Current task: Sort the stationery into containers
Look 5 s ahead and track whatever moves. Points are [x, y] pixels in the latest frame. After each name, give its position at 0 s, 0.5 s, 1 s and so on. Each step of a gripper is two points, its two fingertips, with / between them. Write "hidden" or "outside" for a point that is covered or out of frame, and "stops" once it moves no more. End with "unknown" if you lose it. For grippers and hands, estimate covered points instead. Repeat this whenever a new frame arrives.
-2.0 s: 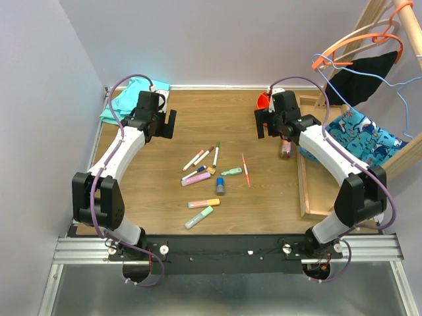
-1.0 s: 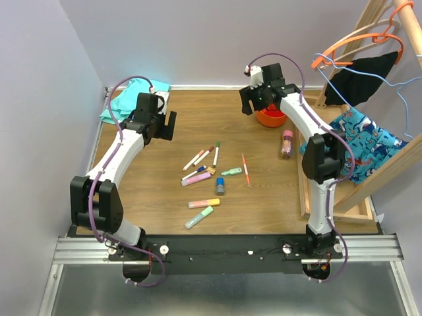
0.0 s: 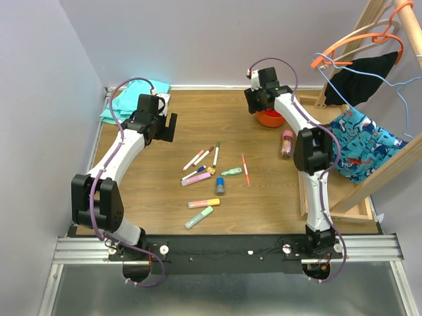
orange round divided organizer: [271, 109] [267, 109] [245, 113] [226, 122] stops
blue shark-print cloth: [361, 144] [361, 144] [360, 144] [359, 144] [358, 144] [355, 140] [356, 140] [355, 137] [361, 142] [356, 140] [357, 140]
robot's left gripper: [149, 130]/[169, 135] [150, 131]/[170, 136] [149, 136]/[169, 141] [144, 141]/[165, 145] [144, 141]/[164, 146] [144, 139]/[164, 143] [144, 142]/[165, 145] [143, 144]/[163, 147] [143, 145]/[164, 147] stops
robot's right gripper: [248, 112]/[257, 108] [248, 111]/[251, 110] [229, 121]/[229, 120] [210, 132]/[212, 130] [219, 110]/[231, 103] [268, 130]/[283, 129] [274, 136]/[289, 135] [276, 132]/[290, 131] [280, 136]/[293, 134] [282, 138]/[293, 137] [276, 137]/[286, 136]

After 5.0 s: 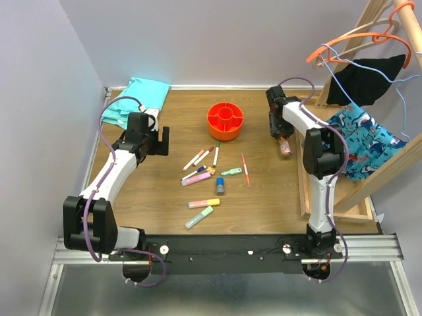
clear tube with pink cap: [284, 144] [262, 125] [241, 108] [225, 94] [222, 102] [223, 105] [226, 109] [227, 115] stops
robot's left gripper: [146, 146]/[166, 148] [148, 139]/[168, 141] [149, 138]/[169, 141] [149, 134]/[169, 138] [150, 133]/[169, 137] [150, 134]/[170, 138] [154, 135]/[173, 139] [163, 143]/[181, 150] [185, 157]/[194, 173] [201, 176]/[204, 186] [202, 175]/[206, 183]
robot's right gripper: [277, 137]/[287, 136] [258, 113]/[268, 112] [232, 100]/[242, 97] [220, 86]/[229, 83] [217, 96]/[225, 91] [218, 99]/[227, 95] [221, 102]/[230, 99] [222, 103]/[233, 98] [236, 102]/[249, 98] [254, 134]/[266, 131] [256, 131]/[268, 129]

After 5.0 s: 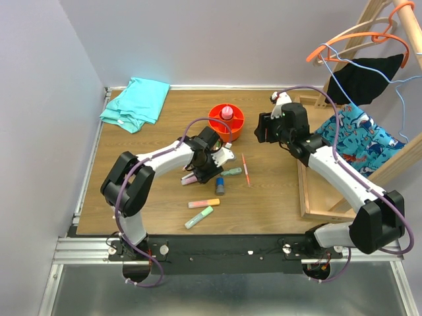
pink highlighter: [196, 179] [196, 180] [201, 163] [209, 128] [208, 103] [220, 106] [220, 99] [217, 102] [222, 109] stops
robot's left gripper: [203, 174]/[206, 183] [205, 174]/[207, 178] [206, 172]/[208, 176] [220, 111]/[223, 115] [211, 90]/[215, 92] [221, 96]/[224, 97] [220, 87]/[223, 88] [215, 90]/[219, 92] [208, 93]/[215, 95] [203, 145]/[209, 153] [212, 193]/[214, 202]
robot's right gripper: [256, 131]/[269, 129] [257, 133]/[270, 130] [259, 129]/[272, 126] [259, 123]/[272, 120] [260, 117]/[273, 115] [260, 119]/[273, 117] [258, 121]/[271, 118] [255, 118]/[268, 115] [255, 118]/[268, 115] [255, 135]/[272, 130] [257, 135]/[276, 130]

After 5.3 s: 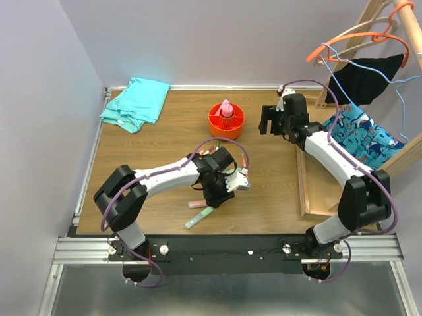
orange highlighter: [204, 203] [203, 200] [204, 197] [207, 165] [211, 110] [216, 95] [219, 102] [220, 109] stops
robot's left gripper: [216, 199]/[218, 207] [217, 198]/[218, 205] [215, 198]/[215, 204] [225, 151]/[227, 156] [214, 98]/[217, 102] [218, 84]/[221, 86] [218, 93]/[222, 95] [215, 102]/[221, 105] [204, 104]/[211, 110] [201, 181]/[208, 190] [204, 201]/[211, 213]

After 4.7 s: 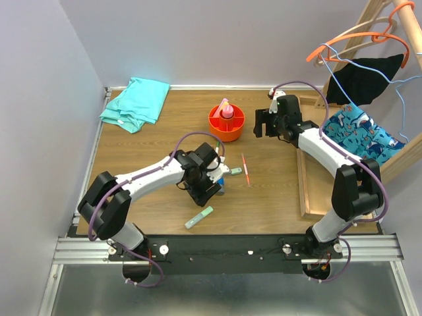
green highlighter: [199, 217] [199, 217] [199, 216] [200, 199] [206, 120] [214, 97] [217, 97] [217, 105] [216, 109] stops
robot's left gripper: [197, 195]/[204, 206] [205, 204]/[212, 216] [203, 209]/[209, 218] [207, 204]/[210, 208] [219, 113]/[223, 117] [215, 87]/[219, 89] [218, 89]/[221, 91] [215, 103]/[218, 104] [212, 95]/[220, 98] [188, 110]/[197, 115] [188, 145]/[194, 149]

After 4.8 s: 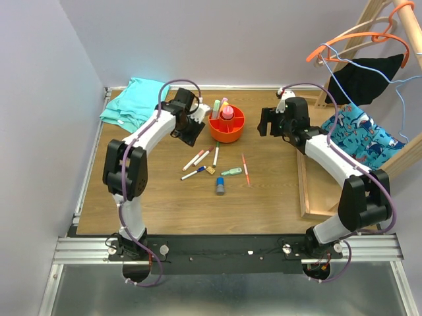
white marker with peach cap: [193, 160] [193, 160] [193, 160] [193, 160] [193, 161] [197, 144] [212, 127] [222, 114] [218, 112] [218, 117] [218, 117]
robot's left gripper: [187, 140]/[193, 145] [193, 145]/[198, 149] [195, 150]/[199, 153] [194, 156]/[197, 159] [196, 156]/[198, 158] [197, 151]/[197, 151] [220, 116]/[221, 117] [226, 105]/[227, 105] [218, 106]/[219, 106] [216, 113]/[219, 114] [208, 109]/[213, 112]
robot's right gripper: [259, 127]/[277, 125] [259, 129]/[277, 127] [259, 129]/[277, 127] [259, 129]/[276, 127] [259, 130]/[276, 129] [259, 131]/[276, 129] [259, 131]/[277, 128] [259, 131]/[277, 129] stops

